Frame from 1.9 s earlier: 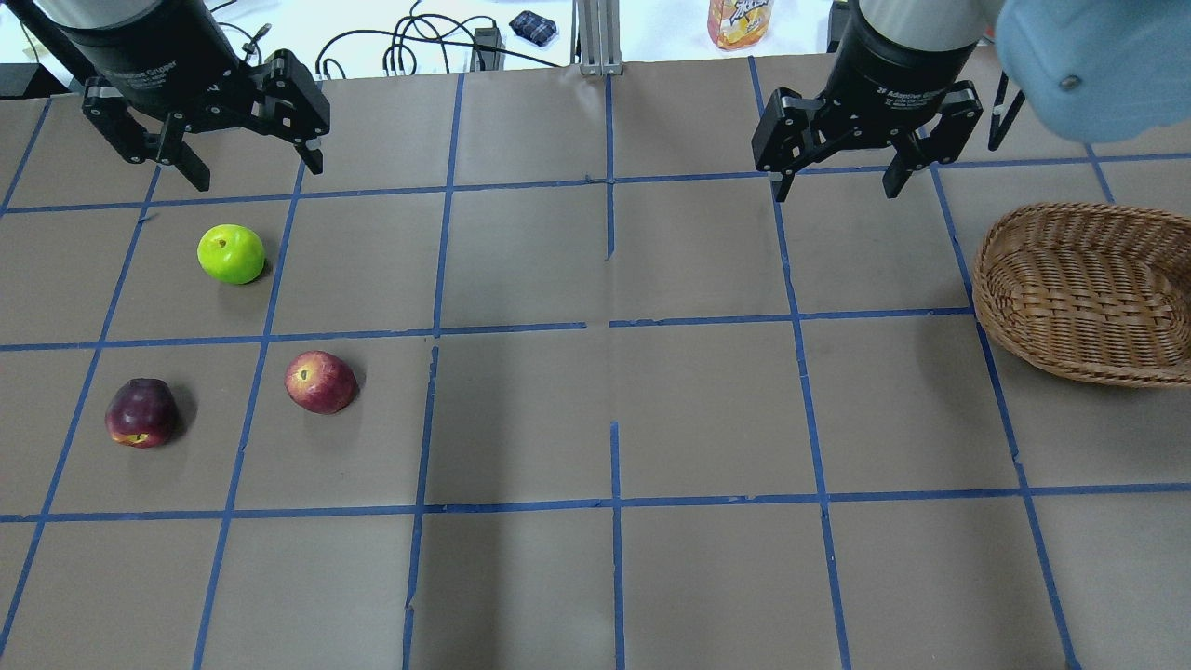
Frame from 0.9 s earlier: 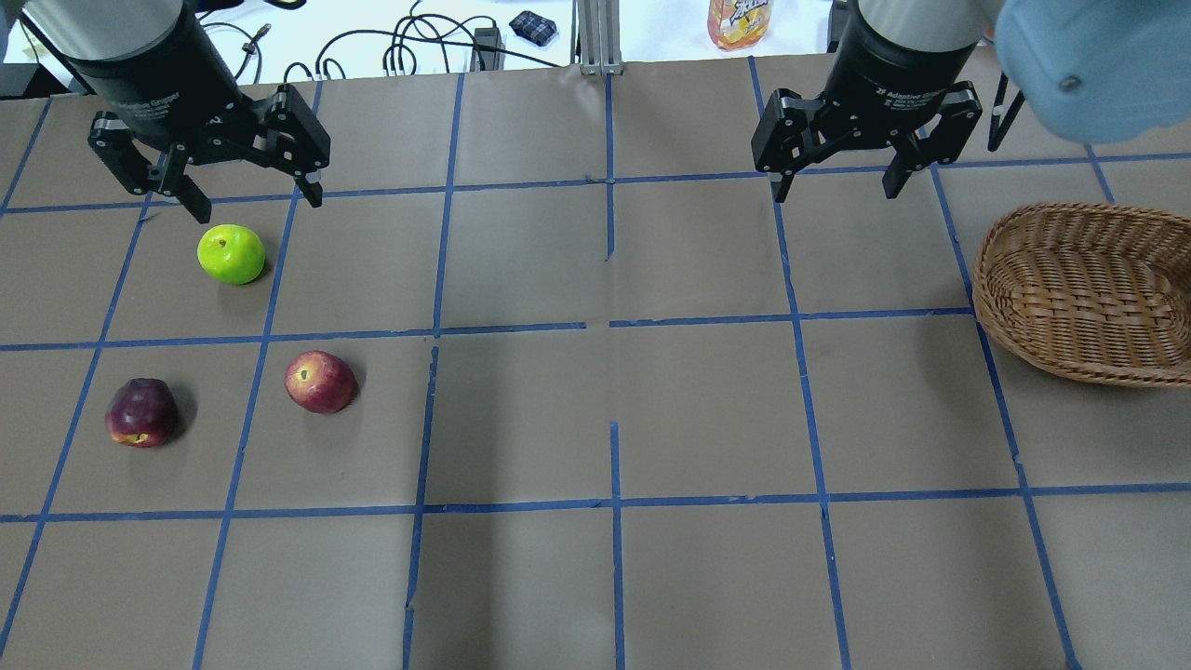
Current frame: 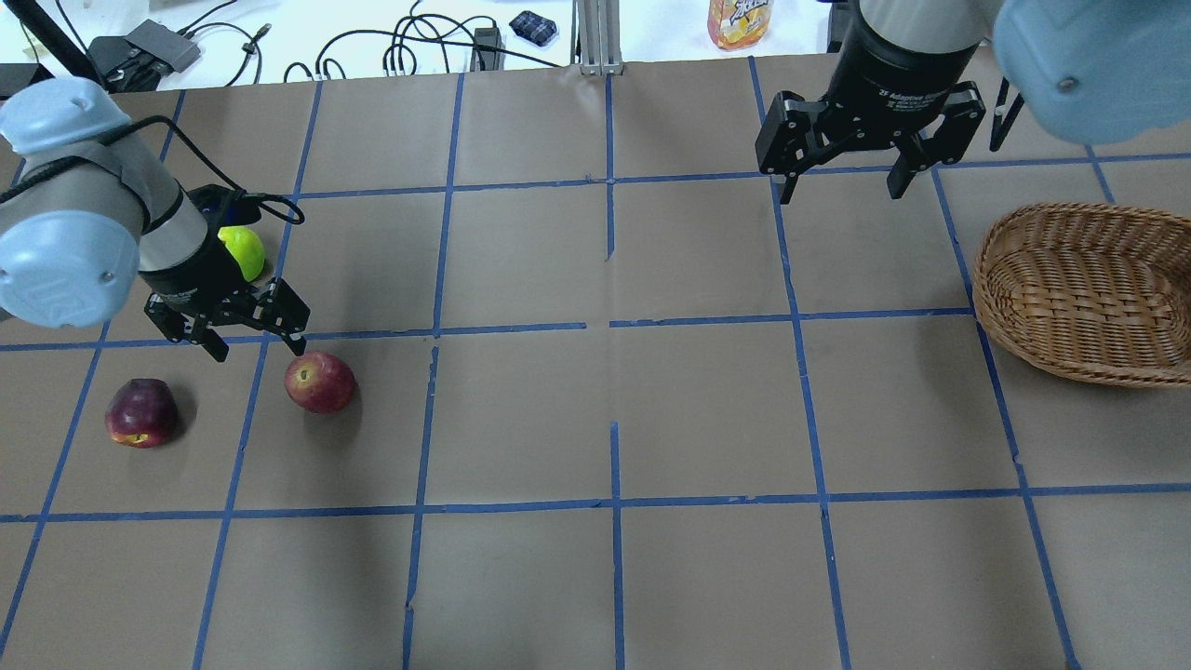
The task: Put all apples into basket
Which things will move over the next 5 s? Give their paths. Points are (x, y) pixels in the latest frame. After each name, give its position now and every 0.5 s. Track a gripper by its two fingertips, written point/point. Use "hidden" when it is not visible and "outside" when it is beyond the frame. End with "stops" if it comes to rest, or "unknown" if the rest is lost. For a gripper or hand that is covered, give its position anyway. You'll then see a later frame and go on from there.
red apple: (320, 381) (320, 381) (320, 381) (366, 355) (488, 321) (559, 317) (612, 314) stops
robot's left gripper: (228, 355)/(300, 349) (270, 385)/(335, 379) (285, 390)/(346, 385) (328, 368)/(378, 362) (489, 330)/(540, 315) (564, 331)/(614, 316) (558, 312)/(621, 293) (418, 261)/(482, 249) (233, 283)/(300, 275) (128, 325)/(197, 317) (105, 374)/(172, 363)
robot's right gripper: (787, 195)/(888, 192) (786, 194)/(888, 191) (785, 194)/(886, 190) (784, 194)/(886, 191) (785, 194)/(886, 190) (784, 193)/(885, 190) (784, 195)/(886, 191) (736, 192)/(830, 195) (603, 244)/(677, 247) (583, 285)/(650, 289) (587, 308)/(650, 309)

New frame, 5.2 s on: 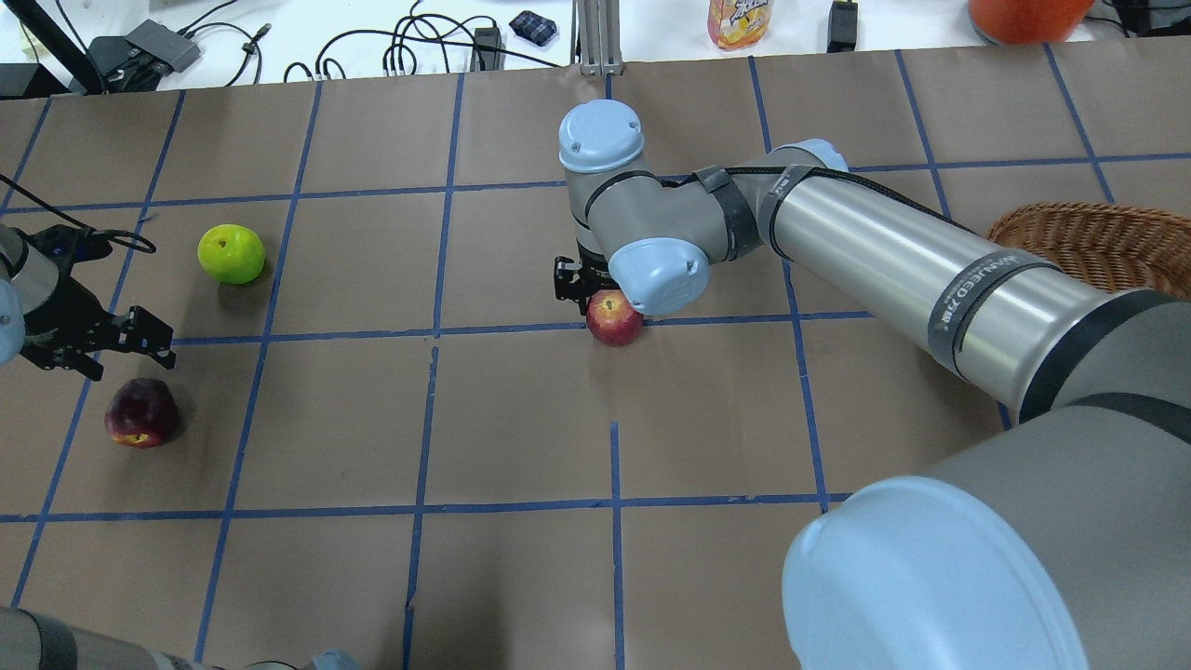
red apple: (614, 314) (628, 295) (901, 223) (1112, 243) (1173, 268) (1158, 268) (1158, 268) (1158, 268) hidden hidden hidden
dark red apple: (143, 413) (143, 413) (148, 408) (199, 353) (371, 284) (533, 260) (602, 274) (614, 287) stops
robot's left gripper: (107, 392)/(174, 380) (117, 416)/(183, 403) (128, 419)/(185, 410) (154, 367)/(210, 362) (342, 294)/(396, 282) (529, 265)/(584, 248) (581, 292)/(634, 274) (549, 273)/(612, 252) (377, 233)/(441, 216) (196, 196)/(262, 191) (187, 199)/(247, 202)
robot's right gripper: (589, 310)/(647, 310) (637, 273)/(694, 273) (877, 214)/(939, 213) (1108, 238)/(1166, 229) (1166, 274)/outside (1165, 268)/outside (1029, 224)/(1098, 212) (832, 216)/(907, 217) (712, 230)/(783, 231) (598, 253)/(665, 259) (570, 280)/(634, 281)

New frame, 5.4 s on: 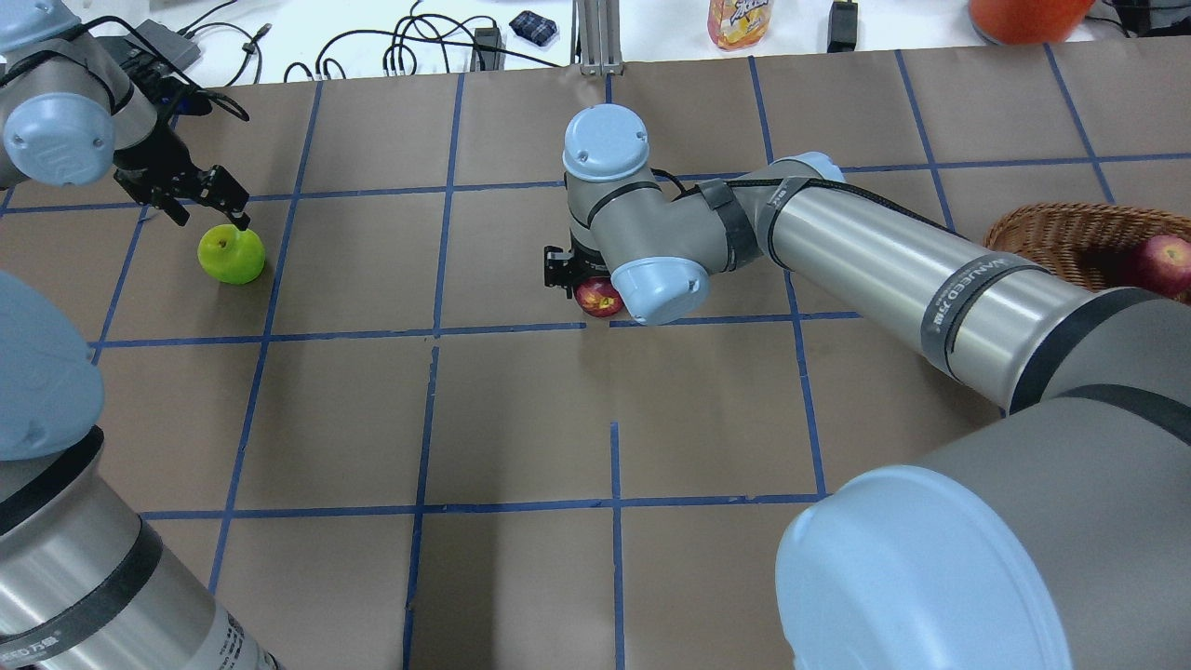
dark red apple: (603, 287) (642, 270) (822, 241) (1035, 278) (1096, 286) (1117, 290) (1117, 290) (1117, 290) (1117, 290) hidden (1117, 290)
green apple: (231, 253) (231, 253) (235, 253) (240, 239) (365, 221) (582, 239) (604, 279) (610, 291) stops
robot's left gripper: (188, 221)/(244, 225) (199, 243)/(252, 246) (208, 255)/(260, 255) (219, 239)/(270, 237) (392, 211)/(448, 203) (562, 248)/(620, 237) (587, 297)/(644, 285) (549, 268)/(613, 252) (404, 208)/(476, 191) (258, 194)/(350, 184) (212, 184)/(315, 175)
robot's right gripper: (572, 291)/(633, 290) (595, 278)/(651, 276) (785, 248)/(847, 243) (1003, 291)/(1063, 278) (1090, 298)/(1146, 285) (1098, 294)/(1163, 277) (1040, 280)/(1103, 258) (859, 266)/(928, 253) (715, 242)/(787, 244) (610, 262)/(679, 269) (580, 277)/(647, 283)

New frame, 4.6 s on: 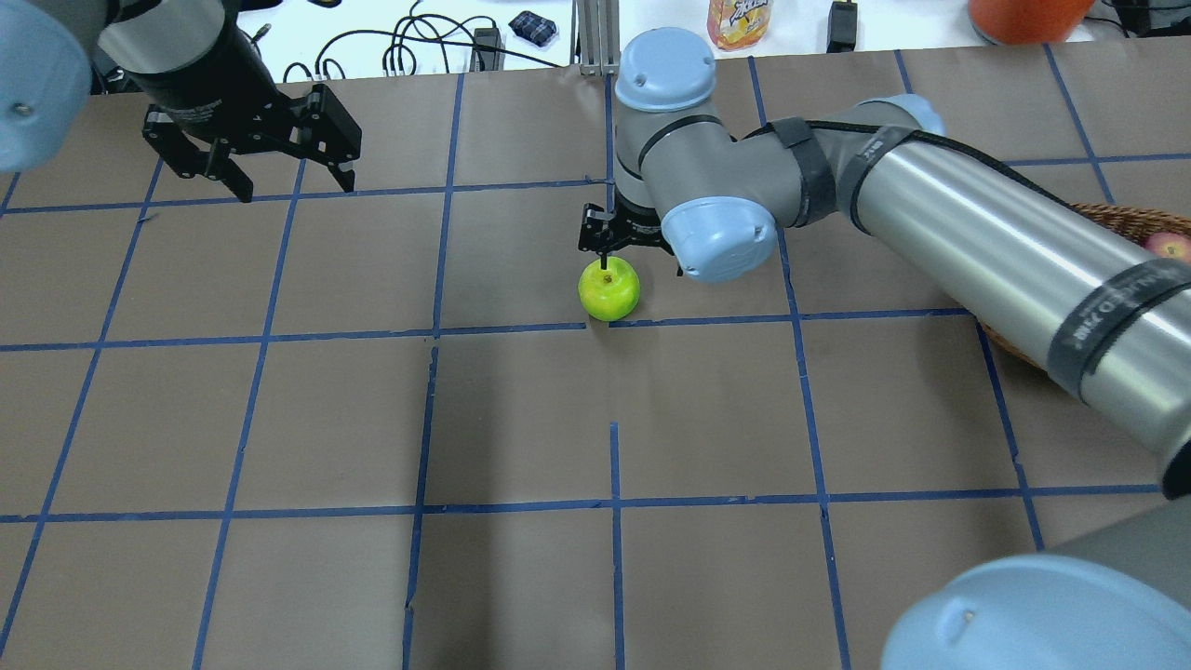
green apple: (608, 289) (608, 289) (608, 290) (617, 282) (734, 274) (950, 272) (1076, 282) (1047, 268) (1032, 265) stops
robot's left gripper: (248, 193)/(342, 183) (209, 185)/(313, 176) (206, 214)/(311, 206) (204, 215)/(308, 207) (204, 217)/(309, 209) (209, 217)/(312, 209) stops
robot's right gripper: (602, 265)/(671, 272) (580, 278)/(646, 283) (579, 281)/(642, 287) (583, 282)/(641, 284) (681, 245)/(745, 241) (916, 249)/(983, 232) (1049, 290)/(1112, 275) (1066, 285)/(1136, 269) (1043, 264)/(1125, 252) (888, 272)/(986, 267) (847, 236)/(950, 231)

